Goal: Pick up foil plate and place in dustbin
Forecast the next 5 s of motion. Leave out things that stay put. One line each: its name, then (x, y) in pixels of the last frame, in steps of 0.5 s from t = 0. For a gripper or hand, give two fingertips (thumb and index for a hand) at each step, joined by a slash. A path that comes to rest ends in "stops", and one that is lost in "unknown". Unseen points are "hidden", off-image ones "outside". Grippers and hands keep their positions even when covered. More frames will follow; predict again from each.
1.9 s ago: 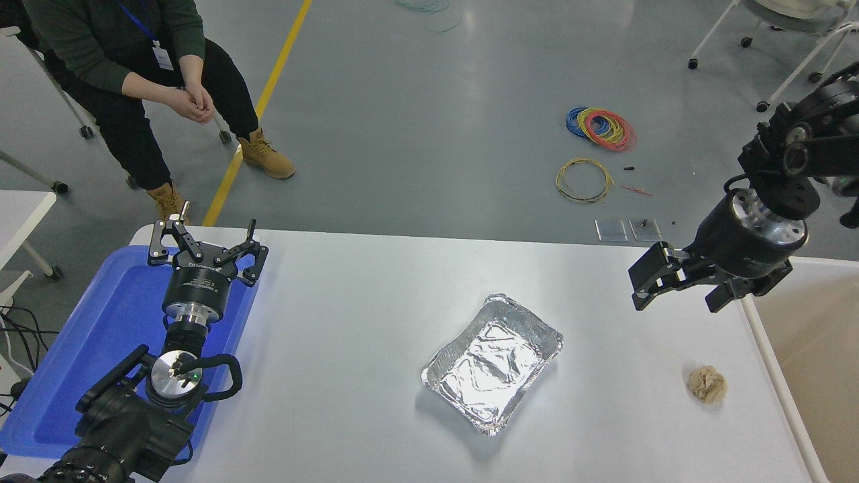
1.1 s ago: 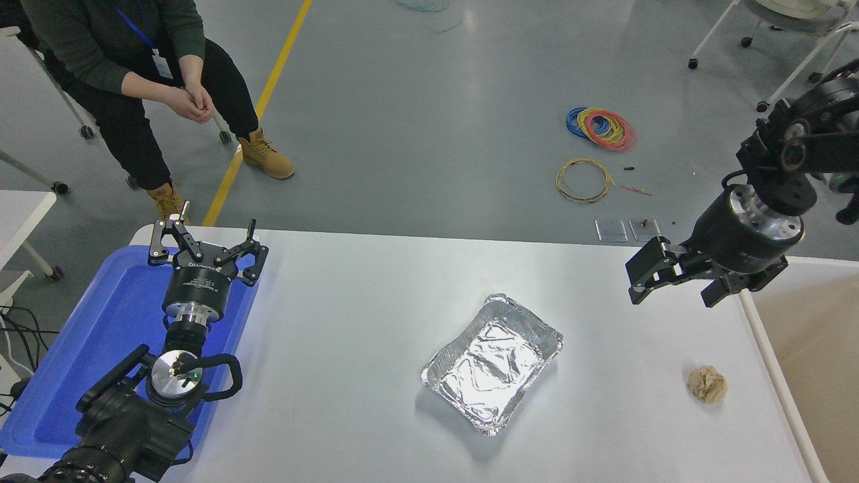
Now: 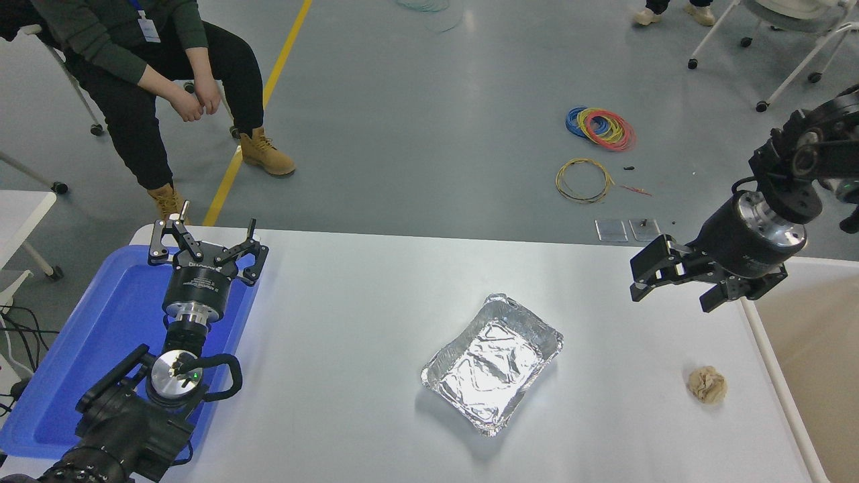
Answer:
silver foil tray: (493, 364) (493, 364) (493, 364) (493, 364) (493, 364) (493, 364) (493, 364) (493, 364) (503, 380) (523, 357) (547, 318)
left hand: (200, 105)/(199, 117) (207, 79)/(206, 90) (215, 63)/(215, 72) (222, 59)/(224, 69) (218, 59)/(221, 68) (209, 62)/(211, 72) (200, 66)/(202, 76) (200, 67)/(201, 78) (211, 67)/(213, 76) (215, 62)/(217, 74) (217, 62)/(219, 74)
right hand: (205, 105)/(211, 114) (206, 78)/(212, 89) (210, 60)/(217, 72) (217, 56)/(223, 70) (213, 56)/(220, 70) (204, 60)/(212, 73) (195, 64)/(203, 77) (195, 66)/(203, 79) (205, 66)/(213, 79) (215, 63)/(219, 76) (221, 76)/(224, 88)
robot's right gripper: (639, 294)/(704, 304) (641, 296)/(706, 310) (610, 288)/(670, 308) (565, 321)/(618, 343) (544, 356)/(592, 382) (518, 370)/(562, 401) (514, 375)/(542, 394) (525, 385)/(538, 392) (539, 391)/(539, 391) (561, 367)/(561, 367) (587, 324)/(587, 324)

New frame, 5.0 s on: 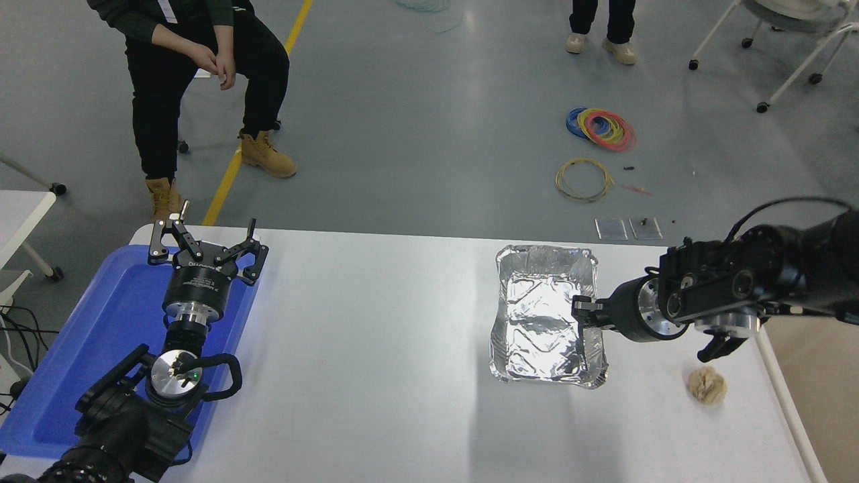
silver foil tray: (548, 317) (581, 246) (606, 213) (715, 186) (840, 198) (858, 252) (858, 302) (858, 338) (856, 350) hidden hidden
left hand: (217, 62)/(219, 74) (221, 60)/(224, 71) (216, 58)/(214, 71) (214, 48)/(213, 60) (215, 42)/(216, 54) (219, 47)/(219, 57) (225, 58)/(225, 68) stops
right hand: (221, 76)/(224, 89) (225, 62)/(228, 74) (211, 47)/(219, 65) (212, 46)/(217, 60) (211, 41)/(217, 56) (217, 47)/(219, 62) (225, 63)/(227, 75) stops
robot's right gripper: (587, 323)/(587, 323) (627, 245)/(627, 245) (654, 212)/(654, 212) (761, 190)/(761, 190) outside outside outside outside outside outside outside

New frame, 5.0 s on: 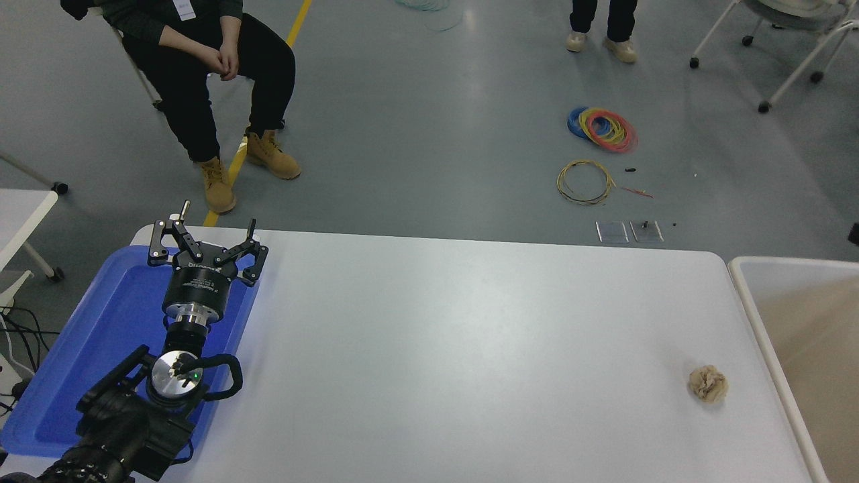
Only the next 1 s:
robot's right gripper: outside (801, 150)/outside (724, 188)/(789, 203)

